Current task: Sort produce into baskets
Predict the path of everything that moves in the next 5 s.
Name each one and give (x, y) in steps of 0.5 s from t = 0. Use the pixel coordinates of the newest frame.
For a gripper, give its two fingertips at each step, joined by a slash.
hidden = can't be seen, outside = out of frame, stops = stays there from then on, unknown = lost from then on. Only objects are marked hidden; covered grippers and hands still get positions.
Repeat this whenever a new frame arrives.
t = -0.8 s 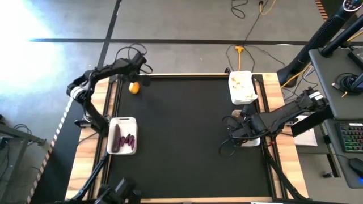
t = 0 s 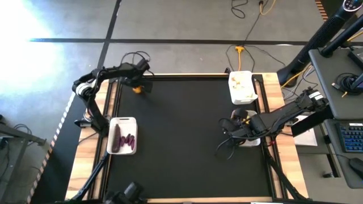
orange fruit: (137, 88) (179, 112) (189, 134) (188, 134) hidden hidden hidden (247, 130) stops
left gripper: (133, 87)/(142, 90) (181, 108)/(177, 116) (190, 130)/(188, 138) (179, 121)/(176, 134) (165, 122)/(164, 135) (155, 121)/(155, 135) (152, 119)/(151, 134) (149, 118)/(148, 133) (145, 115)/(142, 129) (138, 113)/(135, 127) (138, 115)/(135, 131)
right gripper: (239, 130)/(239, 119) (221, 138)/(221, 126) (202, 139)/(200, 126) (187, 139)/(188, 130) (192, 137)/(194, 129) (215, 133)/(215, 125) (239, 132)/(239, 124) (242, 132)/(241, 122) (231, 128)/(230, 116) (218, 126)/(218, 117) (222, 123)/(225, 119)

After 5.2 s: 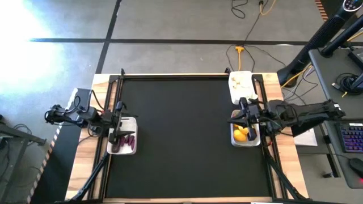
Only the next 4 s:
left gripper: (138, 116)/(136, 132) (143, 123)/(139, 138) (144, 122)/(140, 137) stops
right gripper: (227, 122)/(231, 118) (230, 134)/(236, 110) (233, 132)/(239, 114) (237, 131)/(241, 119) (234, 130)/(238, 124) (230, 126)/(233, 124) (229, 122)/(231, 121) stops

